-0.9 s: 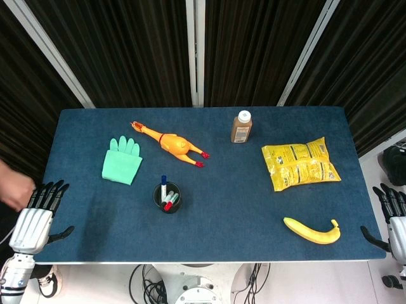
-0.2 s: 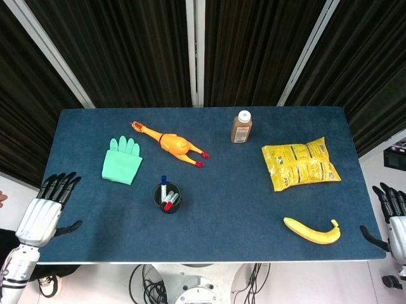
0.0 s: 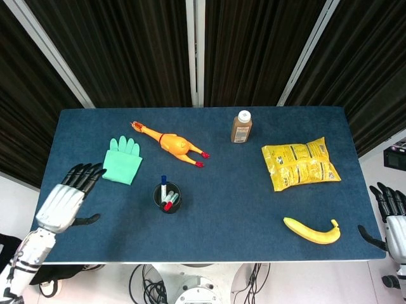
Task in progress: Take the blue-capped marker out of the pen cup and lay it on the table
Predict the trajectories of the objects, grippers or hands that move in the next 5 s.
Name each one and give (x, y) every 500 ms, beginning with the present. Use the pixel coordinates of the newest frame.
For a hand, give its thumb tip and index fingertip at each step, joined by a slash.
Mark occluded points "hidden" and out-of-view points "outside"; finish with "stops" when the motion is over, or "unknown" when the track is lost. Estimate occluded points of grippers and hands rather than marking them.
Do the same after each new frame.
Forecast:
blue-capped white marker: (164, 191) (164, 191) (164, 191) (164, 191) (164, 191) (164, 191) (163, 191) (163, 191) (164, 192) (165, 188) (146, 181)
left robot hand: (100, 215)/(106, 169) (136, 197)/(147, 158) (151, 189)/(160, 161) (153, 191)/(161, 172) (159, 188)/(166, 174) (161, 187)/(167, 176) (161, 186)/(166, 177) (161, 186)/(166, 178) (163, 187)/(167, 180) (166, 183)/(170, 176) (143, 177)/(148, 169)

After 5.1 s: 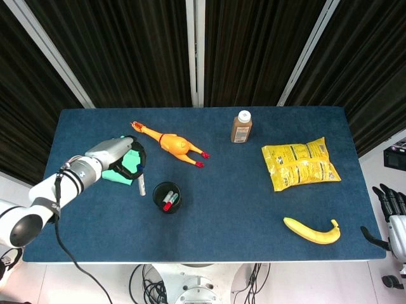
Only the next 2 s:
blue-capped white marker: (141, 180) (125, 193) (134, 191) (150, 198) (155, 202)
left robot hand: (137, 175)/(142, 167) (123, 184)/(126, 178) (127, 171)/(131, 146) (107, 163)/(107, 128) (80, 181)/(75, 146)

